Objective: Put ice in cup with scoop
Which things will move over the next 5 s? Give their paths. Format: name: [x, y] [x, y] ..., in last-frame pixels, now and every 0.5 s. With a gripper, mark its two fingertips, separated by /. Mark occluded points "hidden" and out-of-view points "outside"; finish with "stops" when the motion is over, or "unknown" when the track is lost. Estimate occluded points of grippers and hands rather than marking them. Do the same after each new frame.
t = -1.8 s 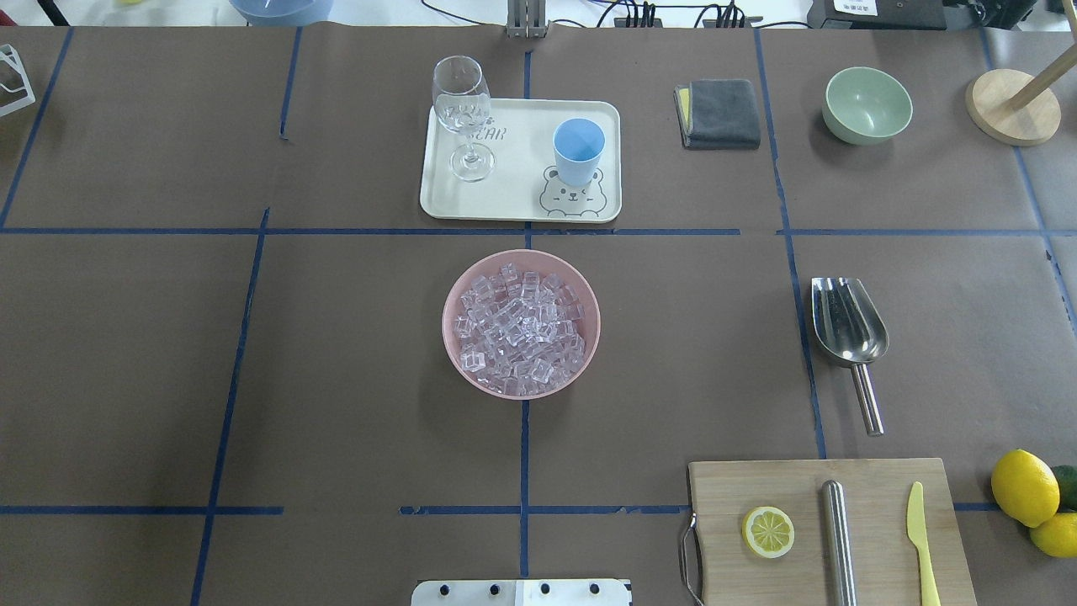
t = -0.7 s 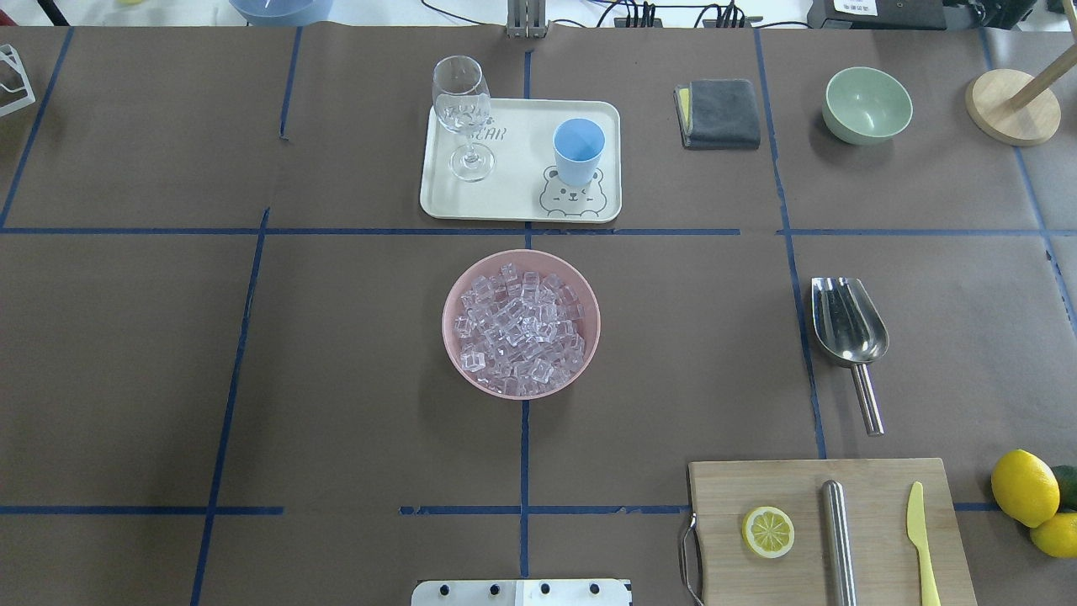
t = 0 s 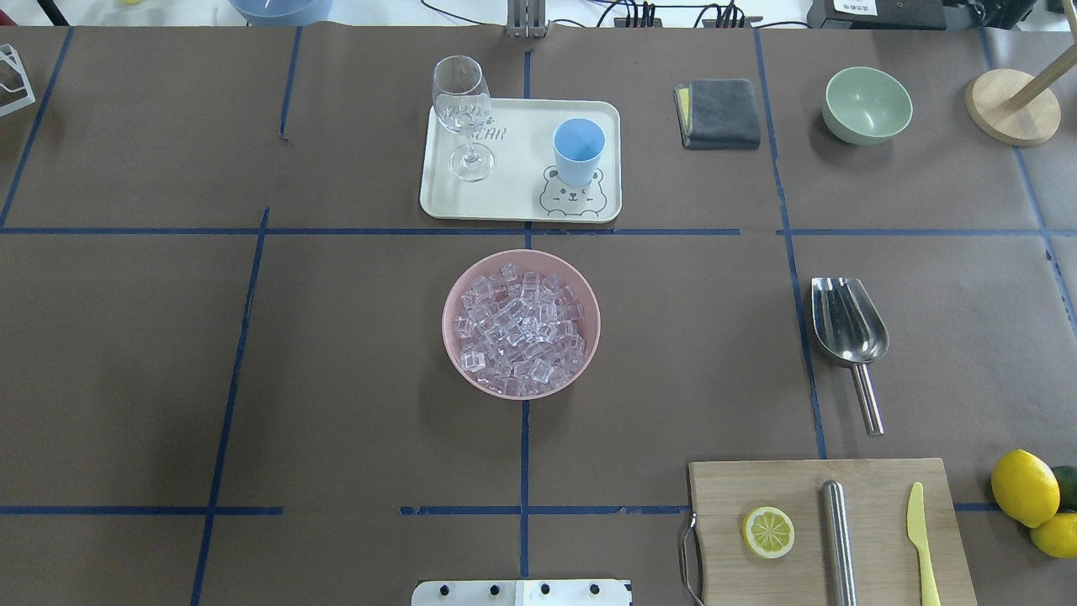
robot's left gripper: outside [49, 204]/[84, 242] [193, 248]/[209, 292] [295, 289]/[301, 339] [349, 282]/[345, 336] [374, 261]/[368, 316] [385, 277]/[377, 334] [413, 271]/[410, 331] [417, 307]/[411, 365] [431, 326]/[427, 384] [441, 307]/[441, 366]
robot's right gripper: outside outside outside outside outside outside outside outside outside outside [1074, 301]/outside

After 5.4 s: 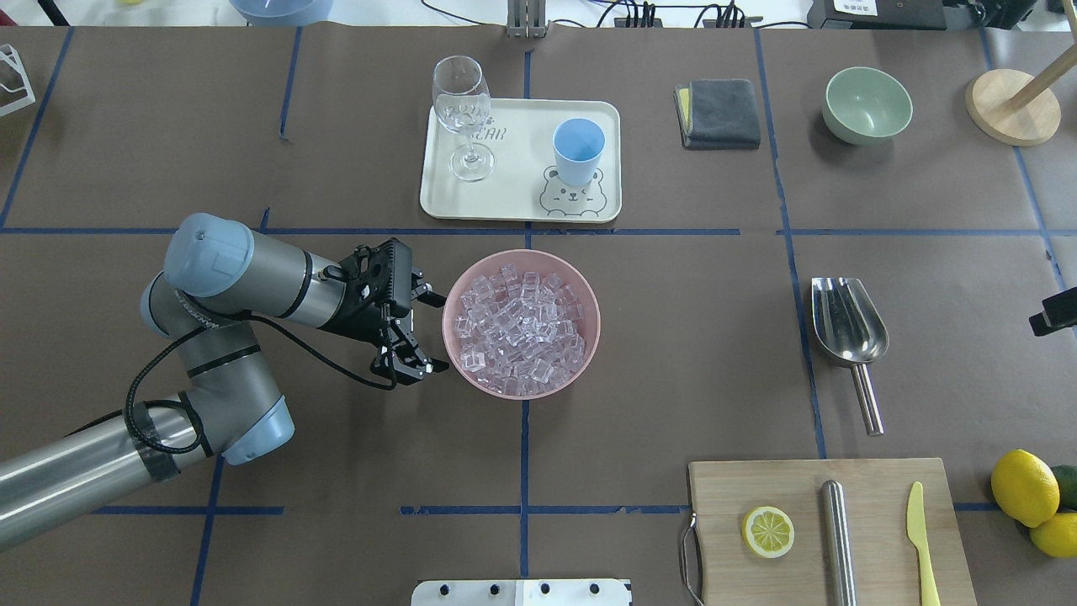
metal scoop: [850, 335] [850, 335] [850, 335] [850, 335] [851, 333] [856, 322] [853, 306] [792, 278] [700, 269] [638, 296] [617, 313]
robot's right gripper: [1034, 328]/outside [950, 375]/[1025, 377] [877, 394]/[946, 396] [839, 406]/[900, 410] [843, 420]/[880, 422] [852, 428]/[868, 428] [862, 406]/[879, 406] [831, 374]/[847, 368] [758, 355]/[773, 345] [736, 376]/[750, 362] [722, 390]/[736, 375]

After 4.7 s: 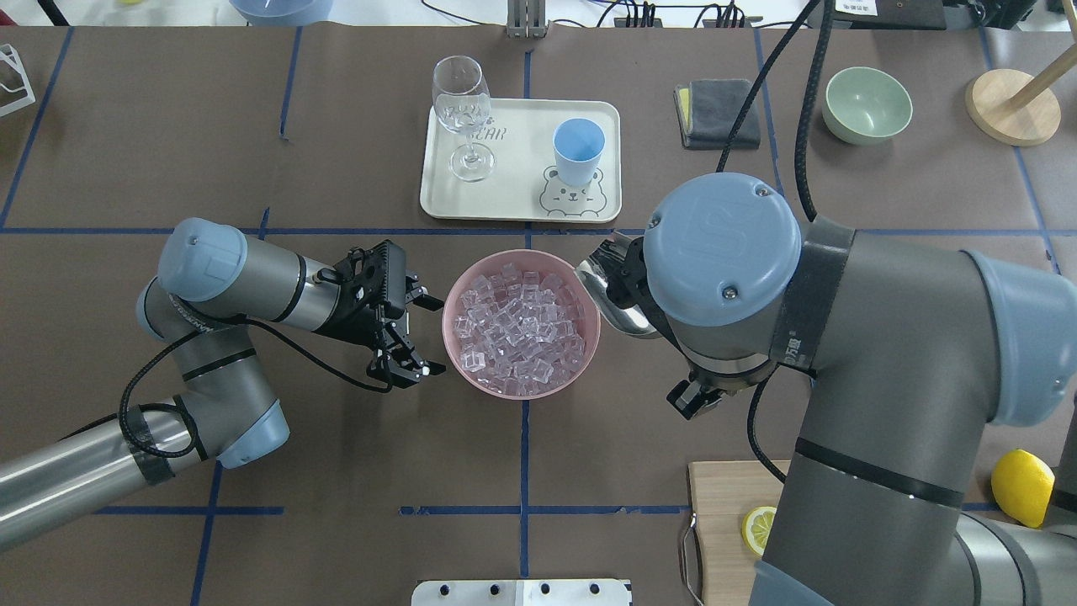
metal scoop: [628, 305] [610, 316] [586, 323] hidden hidden hidden hidden [555, 333] [548, 324] [542, 308] [567, 252]
robot's right gripper: [728, 385]/[742, 371] [715, 388]/[728, 373] [693, 387]/[705, 370] [685, 393]/[696, 376] [681, 404]/[692, 387] [652, 397]/[662, 381] [634, 388]/[644, 373] [655, 392]/[664, 377] [651, 390]/[660, 375] [647, 379]/[657, 364] [659, 349]/[672, 336]

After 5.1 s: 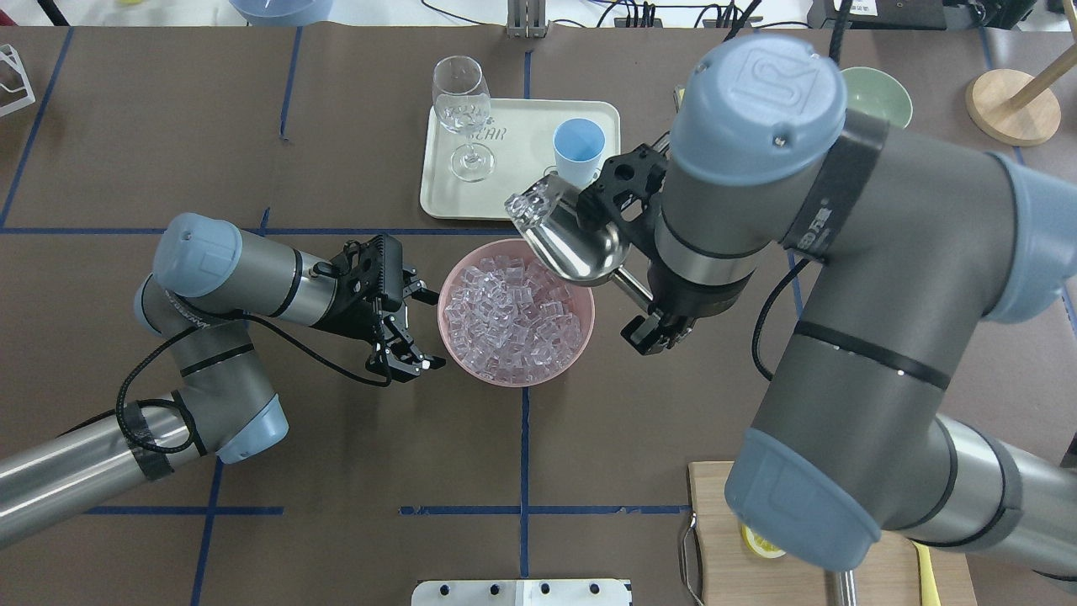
metal scoop: [574, 239] [640, 192] [643, 169] [620, 154] [618, 137] hidden hidden hidden hidden hidden [775, 136]
robot's right gripper: [664, 341]/[677, 328] [695, 297]/[712, 288] [693, 262]/[710, 254] [679, 236]/[694, 228] [695, 216]/[709, 204] [720, 204]/[733, 191] [737, 187]/[749, 173] [739, 183]/[751, 168] [739, 180]/[751, 165] [763, 186]/[778, 173] [835, 235]/[854, 228]

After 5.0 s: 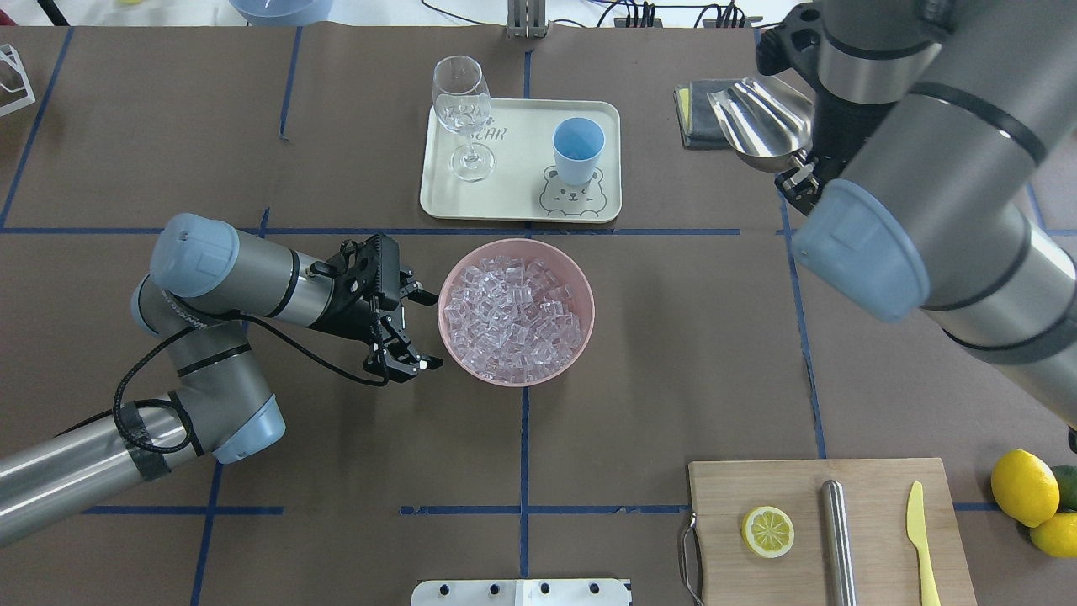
metal scoop: [769, 131] [830, 178] [867, 234] [857, 297] [850, 323] [846, 332] stops
robot's left gripper: [437, 303]/[440, 362] [439, 303]/[442, 362] [442, 302]/[444, 361] [443, 302]/[445, 361] [443, 302]/[445, 361] [443, 302]/[445, 361] [442, 302]/[445, 361] [434, 300]/[436, 359] [389, 283]/[393, 339] [332, 259]/[336, 310] [248, 196]/[253, 248]
robot's right gripper: [829, 230]/[848, 222] [875, 284]/[895, 280] [885, 337]/[903, 337] [867, 398]/[883, 398] [859, 421]/[875, 420] [854, 426]/[869, 425] [824, 416]/[877, 413] [863, 319]/[931, 316] [1032, 254]/outside outside outside

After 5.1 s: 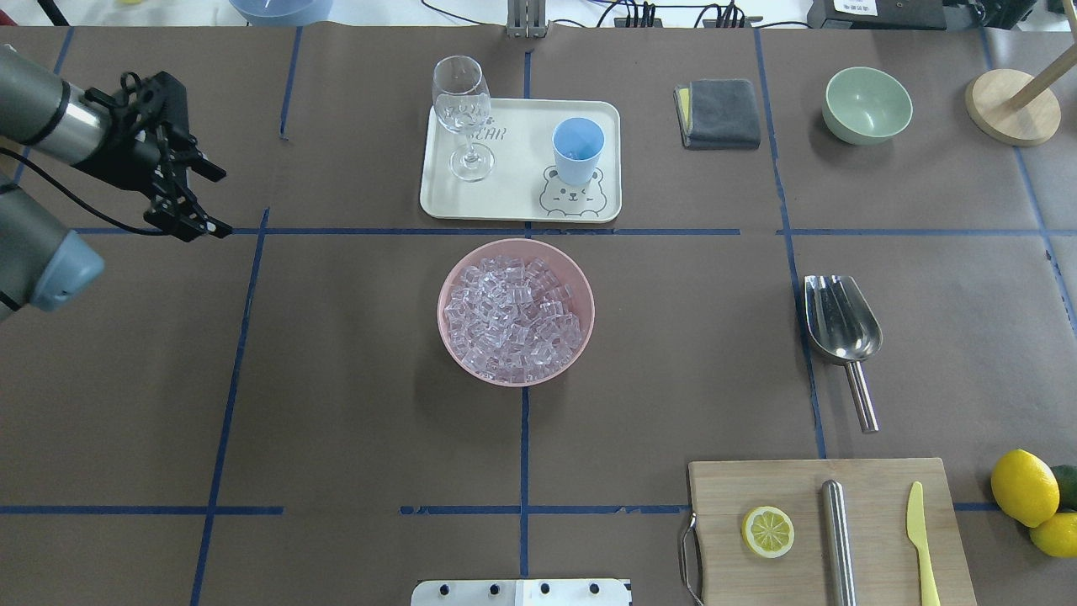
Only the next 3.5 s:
robot's left gripper: [224, 180]/[229, 232] [39, 103]/[55, 157] outside outside outside outside outside outside

